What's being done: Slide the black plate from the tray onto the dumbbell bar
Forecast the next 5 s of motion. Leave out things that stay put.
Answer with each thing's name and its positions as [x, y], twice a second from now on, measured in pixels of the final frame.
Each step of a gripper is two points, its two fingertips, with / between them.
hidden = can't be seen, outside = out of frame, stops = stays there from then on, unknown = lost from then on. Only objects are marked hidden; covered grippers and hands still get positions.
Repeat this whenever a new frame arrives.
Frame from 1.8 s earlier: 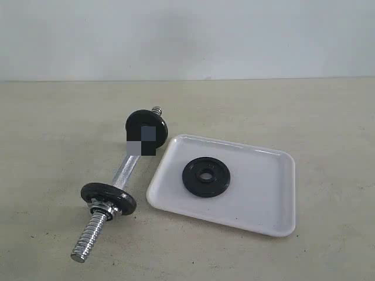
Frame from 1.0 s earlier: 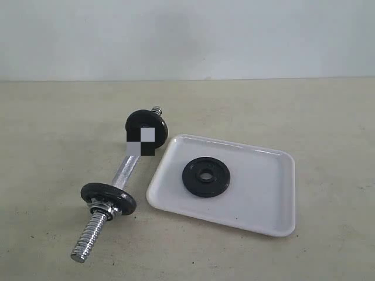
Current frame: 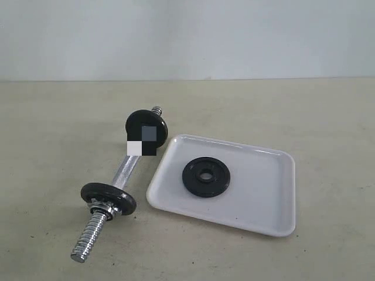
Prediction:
robot's left gripper: outside outside outside outside outside outside outside [12, 60]/[15, 61] [63, 99]/[66, 100] [87, 136]/[89, 137] [94, 157]/[96, 158]
robot's right gripper: outside outside outside outside outside [330, 73]/[330, 73] [321, 44]/[321, 44] [311, 59]/[311, 59] [290, 128]/[290, 128] [290, 168]/[290, 168] [280, 191]/[280, 191]

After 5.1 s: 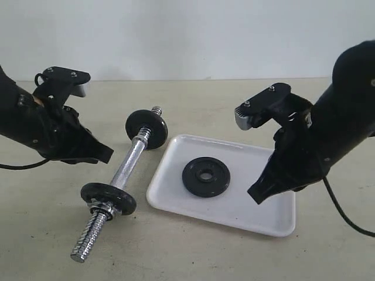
chrome dumbbell bar with plates: [123, 172] [123, 172] [123, 172] [123, 172] [123, 172] [123, 172] [123, 172] [123, 172] [112, 169] [110, 169] [97, 162]
robot's left gripper: [99, 158]/[101, 159] [115, 146]/[117, 147] [115, 161]/[117, 162] [104, 150]/[134, 160] [109, 140]/[141, 150] [122, 157]/[151, 168] [127, 147]/[156, 157] [129, 152]/[155, 161] [137, 154]/[147, 159] [132, 152]/[142, 158] [111, 141]/[122, 147]
robot's right gripper: [272, 184]/[272, 184] [268, 197]/[268, 197] [268, 198]/[268, 198] [268, 198]/[268, 198] [268, 198]/[268, 198] [269, 199]/[269, 199] [269, 199]/[269, 199] [269, 199]/[269, 199] [270, 200]/[270, 200] [268, 197]/[268, 197] [259, 181]/[259, 181]

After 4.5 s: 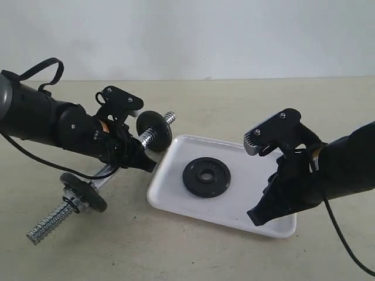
chrome dumbbell bar with plates: [110, 169] [97, 162] [85, 155] [77, 156] [76, 154] [75, 150] stops
robot's left gripper: [132, 152]/[142, 158] [111, 141]/[122, 147] [101, 127]/[113, 133] [95, 128]/[107, 134] [94, 125]/[106, 132] [89, 118]/[101, 125] stops
robot's right gripper: [268, 197]/[268, 197] [259, 181]/[259, 181] [255, 170]/[255, 170] [247, 168]/[247, 168] [171, 176]/[209, 142] [184, 176]/[219, 140] [186, 185]/[220, 149] [185, 190]/[217, 154] [186, 191]/[221, 157] [181, 195]/[216, 161] [182, 194]/[220, 168]

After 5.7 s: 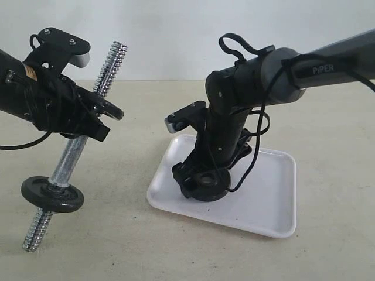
black weight plate: [207, 181] [207, 181] [208, 181] [209, 180] [211, 179] [213, 179] [214, 178] [232, 170] [239, 149] [241, 129] [236, 126]
robot's left gripper: [89, 120]/[101, 127] [88, 123]/[100, 130] [87, 124]/[99, 131] [87, 124]/[99, 131] [87, 124]/[99, 131] [87, 124]/[99, 131] [87, 124]/[99, 131] [87, 124]/[99, 131] [87, 124]/[99, 131] [87, 124]/[100, 131] [87, 127]/[98, 135]
robot's right gripper: [188, 199]/[227, 173] [190, 201]/[229, 175] [189, 200]/[231, 177] [190, 200]/[234, 179] [196, 198]/[233, 180] [199, 198]/[235, 178] [200, 196]/[235, 174] [223, 188]/[253, 159] [222, 172]/[254, 142] [233, 127]/[269, 108] [228, 147]/[246, 121]

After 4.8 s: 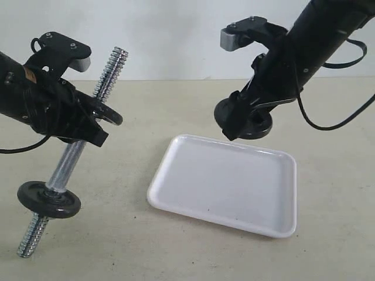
black weight plate: [243, 119] [224, 138] [228, 90] [211, 71] [194, 52] [179, 54] [165, 70] [162, 74] [161, 76] stops
robot's left gripper: [87, 125]/[99, 132] [87, 127]/[98, 135] [86, 128]/[98, 136] [97, 136]/[105, 148] stops
robot's right gripper: [229, 134]/[257, 112] [222, 156]/[229, 126] [226, 100]/[235, 80] [210, 72]/[222, 60] [180, 54]/[196, 53] [168, 64]/[186, 73] [155, 70]/[175, 80] [148, 73]/[168, 82] [149, 75]/[169, 85] [149, 77]/[170, 88] [149, 76]/[170, 89]

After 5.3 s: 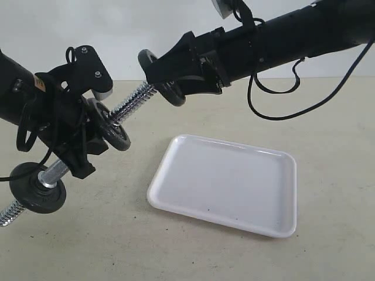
black weight plate: [162, 78] [162, 75] [155, 77] [154, 78] [155, 78] [151, 86] [147, 93] [146, 93] [142, 89] [138, 91] [137, 93]
chrome dumbbell bar with plates: [73, 155] [73, 155] [71, 156] [72, 158] [75, 159] [72, 165] [69, 170] [69, 169] [71, 165] [68, 168] [68, 166]
robot's left gripper: [98, 133]/[104, 146] [98, 133]/[104, 146] [98, 133]/[104, 146] [96, 137]/[102, 150] [97, 137]/[104, 150] [96, 139]/[104, 151] [91, 150]/[99, 162] [92, 147]/[99, 159] [91, 145]/[99, 157] [89, 147]/[98, 158] [90, 142]/[98, 154]
robot's right gripper: [149, 75]/[171, 88] [149, 72]/[172, 85] [142, 73]/[166, 86] [136, 78]/[162, 89] [142, 76]/[166, 88] [140, 80]/[165, 91] [131, 96]/[159, 101] [129, 92]/[156, 97] [124, 94]/[151, 97] [120, 93]/[149, 97] [117, 92]/[146, 96]

